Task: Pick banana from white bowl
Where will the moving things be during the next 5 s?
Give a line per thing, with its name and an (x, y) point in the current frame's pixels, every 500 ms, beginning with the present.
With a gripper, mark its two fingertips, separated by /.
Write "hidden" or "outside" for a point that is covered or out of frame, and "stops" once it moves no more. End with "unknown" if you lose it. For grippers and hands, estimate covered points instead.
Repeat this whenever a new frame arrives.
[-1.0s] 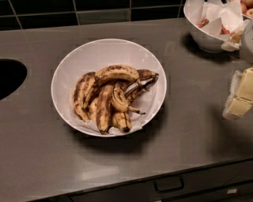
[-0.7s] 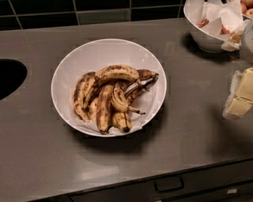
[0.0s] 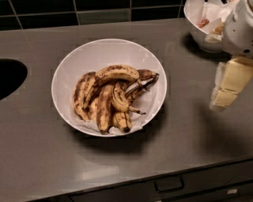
robot gripper: (216, 108)/(208, 39) (198, 101)/(186, 34) (185, 97)/(172, 30) (162, 90)/(141, 23) (147, 87)/(124, 22) (137, 85)/(114, 25) (121, 84)/(99, 29) (116, 84)/(99, 35) (112, 84)/(98, 41) (112, 89)/(99, 48) (113, 91)/(100, 51)

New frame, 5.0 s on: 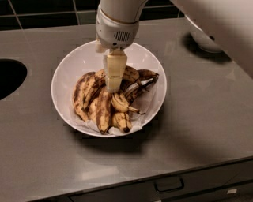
curved brown-spotted banana: (109, 77) (109, 77) (109, 77) (109, 77) (109, 77) (109, 77) (109, 77) (109, 77) (109, 77) (108, 75) (108, 72)
robot gripper: (113, 91)/(100, 51) (108, 88)/(96, 51) (104, 86)/(93, 47) (104, 88)/(93, 50) (105, 89)/(95, 52) (107, 90)/(98, 54) (106, 90)/(98, 55) (106, 89)/(98, 56) (104, 86)/(97, 60) (104, 84)/(99, 68) (103, 80)/(99, 65)

